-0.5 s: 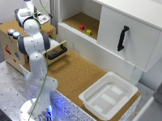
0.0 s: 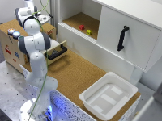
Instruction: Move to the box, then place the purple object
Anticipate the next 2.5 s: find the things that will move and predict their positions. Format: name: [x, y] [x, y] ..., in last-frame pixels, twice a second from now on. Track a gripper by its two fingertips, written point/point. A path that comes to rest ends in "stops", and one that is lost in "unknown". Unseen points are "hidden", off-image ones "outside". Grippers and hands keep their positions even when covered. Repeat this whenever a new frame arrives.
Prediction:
small purple object: hidden hidden hidden [66, 41] [77, 54] [86, 66]
gripper: [38, 28]/[33, 31] [41, 26]/[38, 27] [56, 27]/[53, 27] [69, 38]/[66, 37] [80, 52]/[77, 50] [88, 65]/[87, 62]

